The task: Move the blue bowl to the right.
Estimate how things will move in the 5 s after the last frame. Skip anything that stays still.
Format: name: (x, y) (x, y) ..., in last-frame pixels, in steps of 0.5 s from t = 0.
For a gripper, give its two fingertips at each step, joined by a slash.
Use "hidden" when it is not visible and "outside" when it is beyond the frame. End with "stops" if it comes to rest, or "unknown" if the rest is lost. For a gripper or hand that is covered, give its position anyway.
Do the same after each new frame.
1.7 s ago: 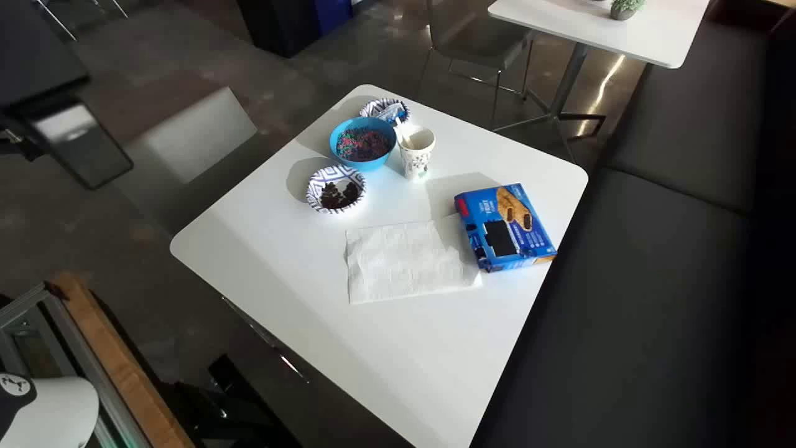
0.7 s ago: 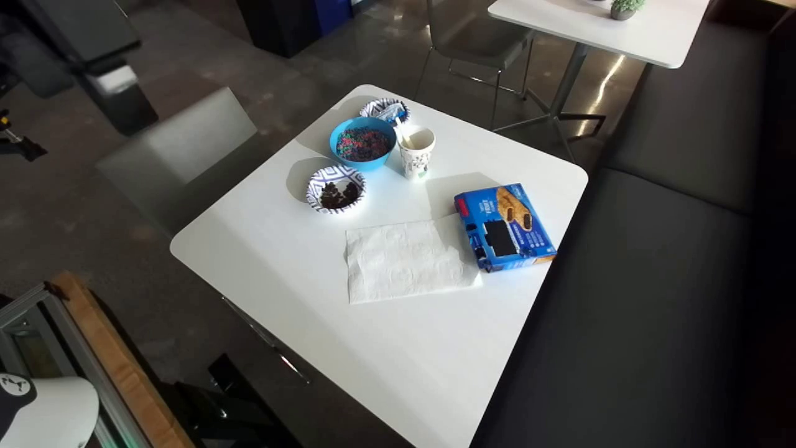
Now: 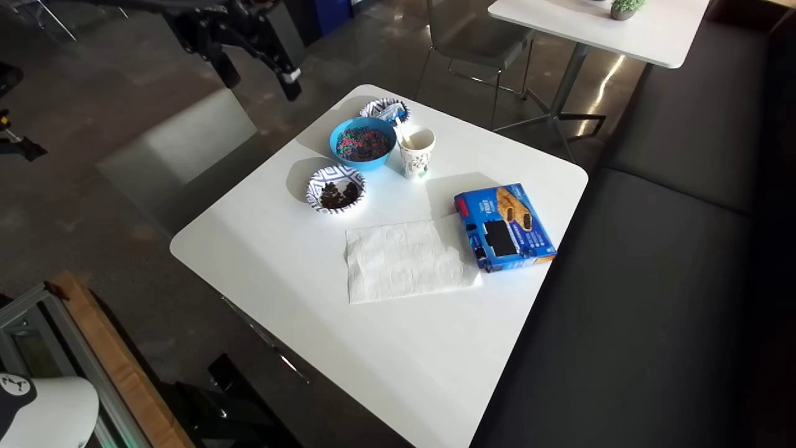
gripper: (296, 97)/(239, 87) (296, 125)/(254, 101) (287, 102)/(262, 71) (293, 102)/(271, 70) (317, 98)/(301, 66) (341, 126)/(335, 97) (356, 149)/(355, 123) (369, 167)/(367, 142) (375, 172)/(372, 154) (376, 168)/(375, 163) (375, 168)/(373, 164)

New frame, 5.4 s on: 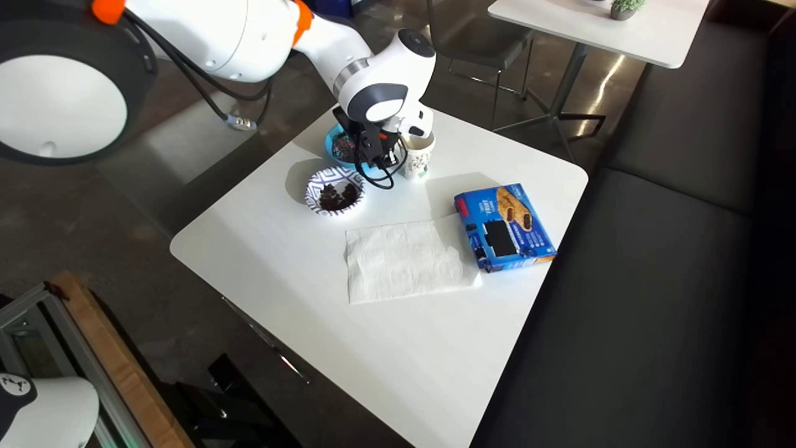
blue bowl of colorful candy: (358, 146) (352, 149) (345, 153) (337, 156) stops
patterned paper bowl with dark pieces: (335, 192) (332, 197) (330, 202) (328, 207) stops
gripper: (373, 169)/(371, 165) (370, 171)/(367, 168) (363, 175)/(360, 172) (356, 178)/(352, 175) (356, 174)/(353, 170) (356, 174)/(350, 162) (364, 172)/(356, 155) (358, 170)/(356, 165) (355, 179)/(348, 166) (349, 174)/(343, 163) (346, 174)/(345, 172)

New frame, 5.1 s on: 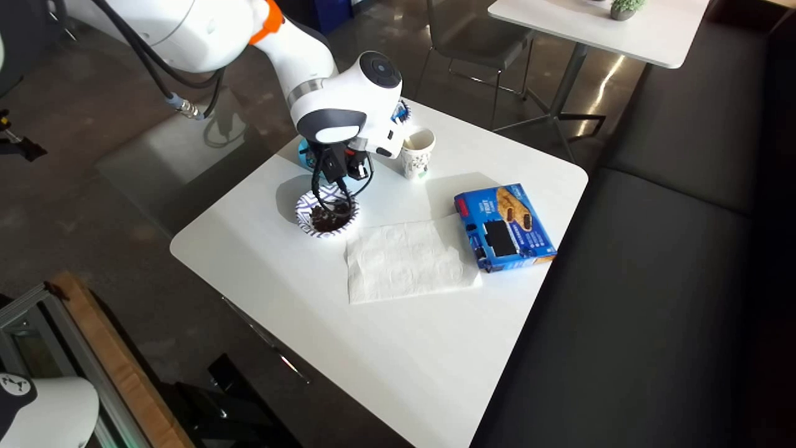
blue bowl of colorful candy: (331, 157) (330, 157) (328, 159) (324, 159) (320, 158) (313, 150) (323, 159) (333, 170) (343, 180) (364, 190) (392, 200)
gripper: (346, 174)/(345, 172) (346, 174)/(345, 172) (343, 178)/(342, 176) (341, 186)/(340, 184) (340, 180)/(339, 178) (336, 173)/(335, 171) (345, 190)/(344, 188) (354, 208)/(353, 206) (357, 212)/(357, 209) (372, 225)/(371, 223) (397, 238)/(397, 235)

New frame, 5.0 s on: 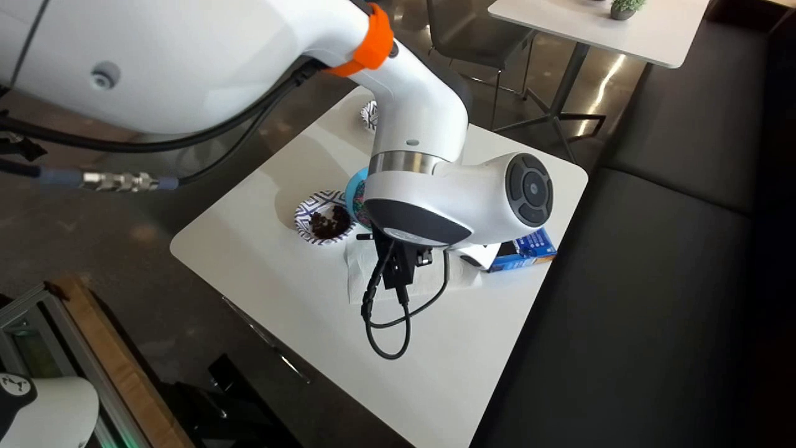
blue bowl of colorful candy: (392, 200) (414, 182) (440, 160) (456, 129) (469, 107) (479, 108) (488, 119) (493, 132) (490, 140) (486, 146) (484, 148)
gripper: (397, 238)/(397, 235) (416, 225)/(415, 222) (436, 205)/(436, 202) (447, 180)/(447, 177) (454, 135)/(455, 133) (471, 133)/(472, 131) (475, 144)/(476, 142) (475, 157)/(476, 155) (475, 164)/(476, 162) (471, 167)/(472, 165) (469, 168)/(470, 166)

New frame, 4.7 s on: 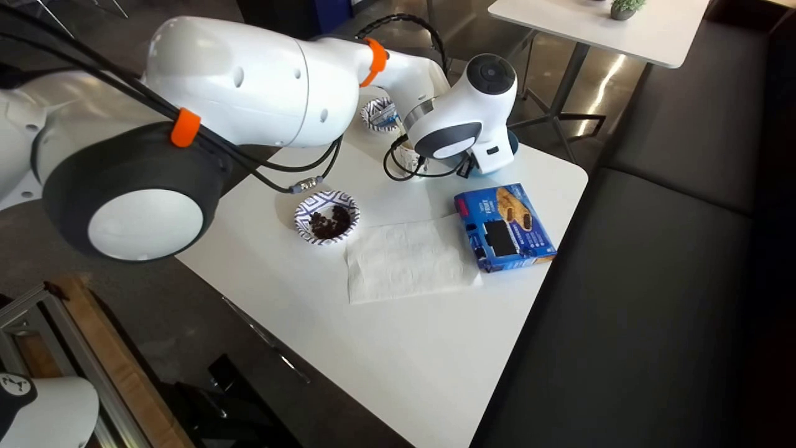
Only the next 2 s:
gripper: (470, 168)/(470, 167) (469, 168)/(470, 166) (471, 165)/(478, 149) (492, 159)/(503, 124) (549, 145)/(548, 103)

